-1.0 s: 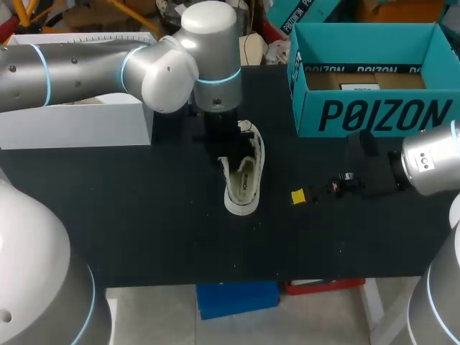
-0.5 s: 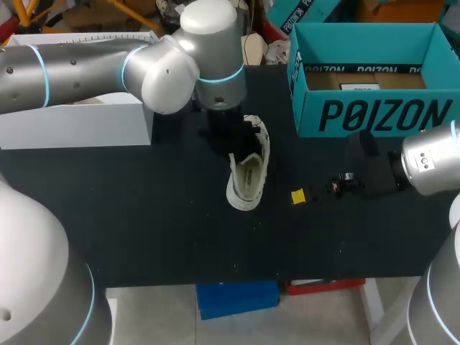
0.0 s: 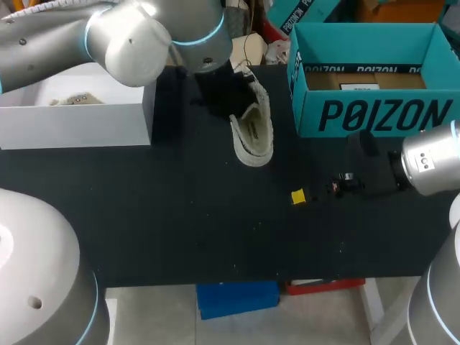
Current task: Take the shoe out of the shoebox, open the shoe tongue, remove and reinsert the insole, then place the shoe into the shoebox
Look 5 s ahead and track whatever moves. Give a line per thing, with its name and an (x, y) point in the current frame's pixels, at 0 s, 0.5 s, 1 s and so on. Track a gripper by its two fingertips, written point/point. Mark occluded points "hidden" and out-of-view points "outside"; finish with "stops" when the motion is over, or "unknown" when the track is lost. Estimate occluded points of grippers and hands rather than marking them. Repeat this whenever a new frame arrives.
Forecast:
white canvas sneaker: (249, 116) (193, 90) (144, 66) (121, 53) (95, 44) (74, 46) (73, 57) (83, 74) (89, 85) stops
robot's left gripper: (236, 119)/(235, 119) (173, 83)/(172, 84) (137, 83)/(136, 84) (130, 76)/(129, 78) (101, 51)/(101, 52) (72, 51)/(72, 52) (78, 65)/(78, 66) (87, 78)/(87, 79) (94, 91)/(94, 92) (93, 75)/(92, 91) (90, 53)/(93, 79)

